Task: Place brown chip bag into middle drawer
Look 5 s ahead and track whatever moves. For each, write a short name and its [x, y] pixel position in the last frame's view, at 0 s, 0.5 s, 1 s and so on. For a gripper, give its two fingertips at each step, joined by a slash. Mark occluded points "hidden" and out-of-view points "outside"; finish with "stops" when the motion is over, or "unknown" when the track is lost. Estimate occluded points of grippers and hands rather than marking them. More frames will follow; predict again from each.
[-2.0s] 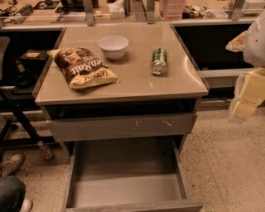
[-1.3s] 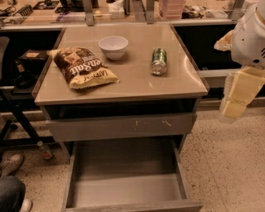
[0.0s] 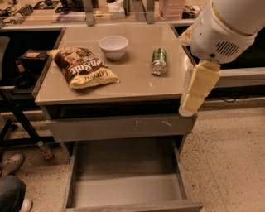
robot gripper with yellow fingers: [186, 114]/[179, 41] [161, 109]/[153, 40] [153, 107]/[144, 39] [139, 106]/[134, 39] [120, 98]/[119, 35] [109, 96]/[109, 36] [106, 97]/[107, 38] [90, 94]/[92, 39] [85, 94]/[87, 40] [84, 92]/[89, 42] [79, 87]/[86, 42]

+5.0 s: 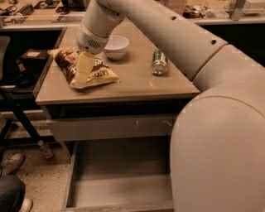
robot gripper with yellow fingers: [79, 87]/[86, 42] [73, 81]/[80, 40] [71, 81]/[77, 41] [75, 83]/[80, 44] [79, 85]/[83, 46] [80, 89]/[84, 50] [78, 94]/[84, 56] [77, 92]/[82, 59] [76, 86]/[80, 65] [75, 81]/[78, 69] [75, 79]/[77, 69]

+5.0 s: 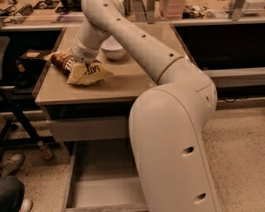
brown chip bag: [78, 67] [75, 69] [75, 78] [77, 86] [79, 90] [85, 108] [94, 126] [98, 155] [97, 162] [96, 170] [96, 175]
robot gripper with yellow fingers: [75, 79]/[77, 69] [72, 77]/[76, 67] [71, 84]/[76, 74] [74, 92]/[78, 81] [76, 96]/[80, 85] [80, 114]/[84, 103] [85, 132]/[90, 120] [89, 153]/[93, 140] [89, 160]/[93, 148] [89, 167]/[93, 156] [90, 173]/[94, 163]

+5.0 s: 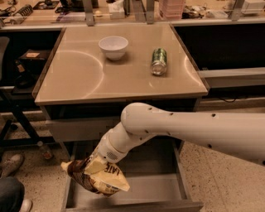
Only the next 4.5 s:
brown chip bag: [96, 175] [97, 177] [99, 179] [102, 178] [104, 178] [108, 178] [113, 178] [115, 179] [116, 180] [117, 181]
robot gripper with yellow fingers: [90, 173]/[94, 163] [92, 175]/[95, 165] [94, 176]/[97, 166] [98, 174]/[101, 166] [100, 174]/[103, 166] [105, 175]/[107, 167] [110, 176]/[112, 168] [112, 177]/[114, 169] [112, 179]/[114, 169] [111, 181]/[115, 169]

